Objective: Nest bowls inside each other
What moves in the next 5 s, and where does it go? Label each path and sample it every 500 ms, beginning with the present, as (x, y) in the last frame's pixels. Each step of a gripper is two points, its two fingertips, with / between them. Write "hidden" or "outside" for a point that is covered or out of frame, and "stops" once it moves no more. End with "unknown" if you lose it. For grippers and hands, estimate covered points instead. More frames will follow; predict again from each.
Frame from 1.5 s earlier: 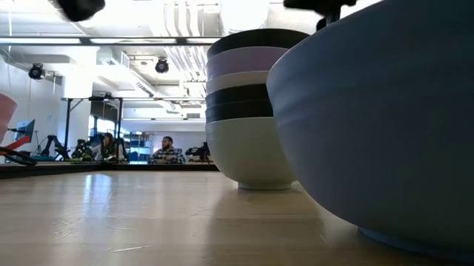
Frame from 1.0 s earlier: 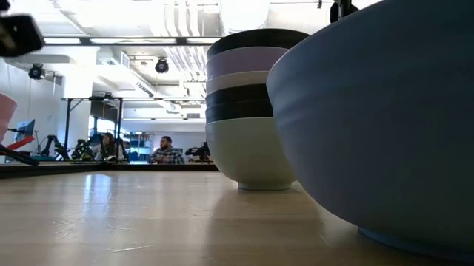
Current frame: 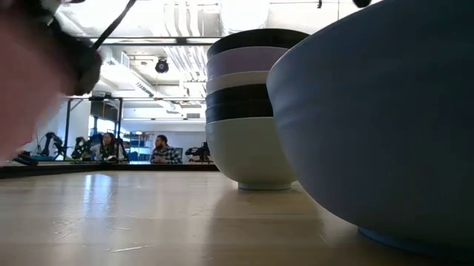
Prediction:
pink bowl: (0, 87) (112, 55) (223, 24) (285, 13) (272, 34) (259, 54) (254, 62) (255, 61) stops
robot's left gripper: outside outside (254, 17)/(254, 17) (241, 59)/(241, 59) (226, 72)/(226, 72) (226, 74)/(233, 67) (222, 67)/(234, 56) (235, 49)/(238, 39) (227, 56)/(227, 56) (216, 50)/(216, 50) (122, 21)/(122, 21)

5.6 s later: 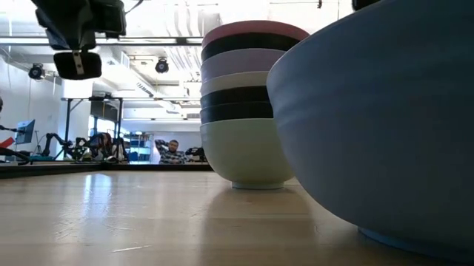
blue bowl: (422, 126) (422, 123) (422, 123) (422, 123) (422, 123) hidden hidden hidden (267, 0) (254, 21) (245, 12)
robot's left gripper: (77, 45)/(77, 45) (74, 50)/(74, 50) (78, 56)/(78, 56) (98, 53)/(98, 53) (95, 64)/(95, 64) (92, 64)/(92, 64) (101, 61)/(101, 61) outside outside outside outside
robot's right gripper: (397, 53)/(392, 87) (402, 103)/(401, 109) outside outside/(368, 27) (423, 107)/(424, 139) (450, 115)/(450, 116) (372, 17)/(372, 17) outside (270, 11)/(270, 11) (266, 57)/(266, 57) (257, 40)/(258, 40)

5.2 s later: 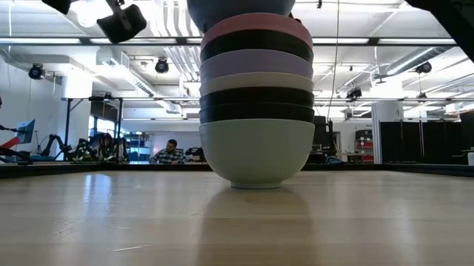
blue bowl: (241, 9) (252, 26) (255, 35) (255, 45) (255, 50) (255, 49) (255, 47) stops
robot's right gripper: (259, 39)/(259, 39) (270, 62)/(270, 62) (268, 61)/(271, 65) (273, 29)/(280, 40) (253, 19)/(253, 20) (264, 50)/(264, 50) (246, 44)/(246, 44) (243, 43)/(243, 43) outside outside outside

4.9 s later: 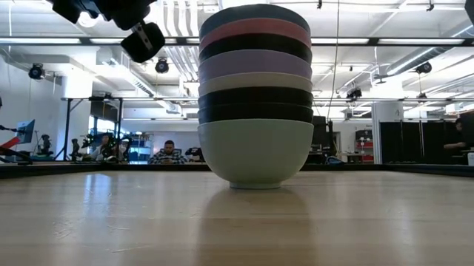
white bowl: hidden hidden hidden hidden hidden hidden (240, 0) (249, 7) (260, 13) (263, 26) (262, 34)
robot's right gripper: outside outside outside outside outside outside outside (267, 25)/(267, 25) (273, 40)/(273, 40) (276, 47)/(276, 47) (274, 39)/(277, 47)

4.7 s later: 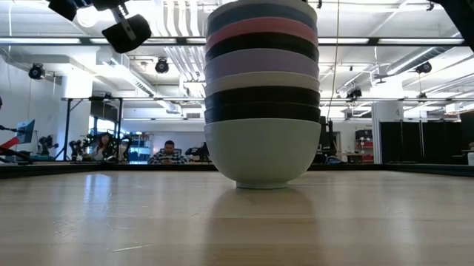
robot's left gripper: outside outside outside outside outside outside outside outside (241, 10)/(241, 10) outside outside
robot's right gripper: (276, 46)/(277, 48) (267, 23)/(271, 34) (249, 21)/(249, 21) (256, 39)/(256, 39) (256, 35)/(256, 35) outside (272, 3)/(272, 3) (278, 33)/(278, 33) (280, 35)/(280, 35) (284, 10)/(284, 10) outside

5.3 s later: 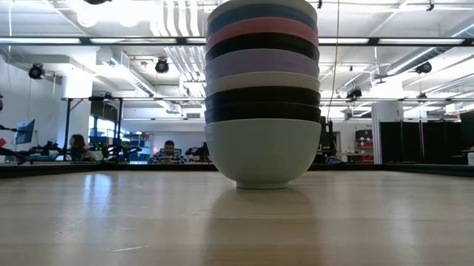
robot's left gripper: outside outside outside (129, 45)/(129, 45) (120, 24)/(120, 24) (109, 26)/(109, 26) (113, 70)/(113, 70) (115, 96)/(115, 96) (113, 113)/(113, 113) stops
robot's right gripper: outside outside outside outside (366, 32)/(366, 32) (362, 44)/(362, 44) (360, 48)/(360, 48) (358, 79)/(358, 79) stops

